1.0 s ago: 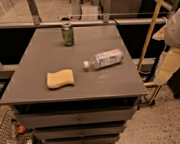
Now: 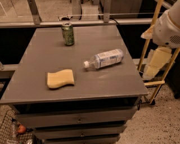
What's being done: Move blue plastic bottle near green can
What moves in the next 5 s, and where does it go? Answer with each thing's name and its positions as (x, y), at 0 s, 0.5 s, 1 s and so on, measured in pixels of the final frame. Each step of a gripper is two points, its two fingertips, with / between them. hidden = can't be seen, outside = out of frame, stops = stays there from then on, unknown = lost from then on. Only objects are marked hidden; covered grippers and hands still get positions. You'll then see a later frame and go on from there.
clear plastic bottle with blue label: (105, 59) (105, 59) (105, 59) (105, 59) (105, 58) (106, 55) (106, 53) (106, 53) (104, 53) (98, 45) (94, 37)
robot gripper: (146, 78)/(142, 36) (131, 70)/(121, 36) (120, 67)/(108, 37) (114, 70)/(103, 42) (112, 68)/(103, 44) (110, 64)/(105, 45) (109, 60)/(107, 46) (109, 60)/(107, 46) (106, 60)/(105, 46) (100, 53)/(100, 39) (94, 44)/(96, 33)

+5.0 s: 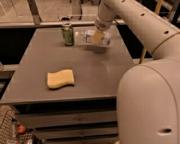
clear plastic bottle with blue label: (94, 37) (94, 37) (92, 38) (91, 39) (90, 38) (87, 36) (86, 36) (84, 37) stops
green can: (68, 34) (68, 34) (68, 34) (68, 34) (68, 34) (67, 34) (66, 34) (65, 35) stops
robot gripper: (94, 44)/(96, 33) (94, 44)/(96, 32) (92, 45)/(94, 33) (91, 46)/(93, 34) (89, 44)/(91, 33) (86, 42)/(89, 31) (85, 42)/(87, 31) (83, 43)/(86, 32) (83, 44)/(85, 33) (81, 46)/(86, 31) (83, 44)/(88, 28)

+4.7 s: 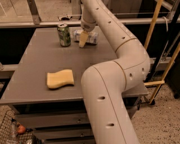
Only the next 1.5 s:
robot gripper: (81, 47)/(86, 30) (84, 43)/(89, 27) (88, 39)/(92, 23) (90, 36)/(94, 21)

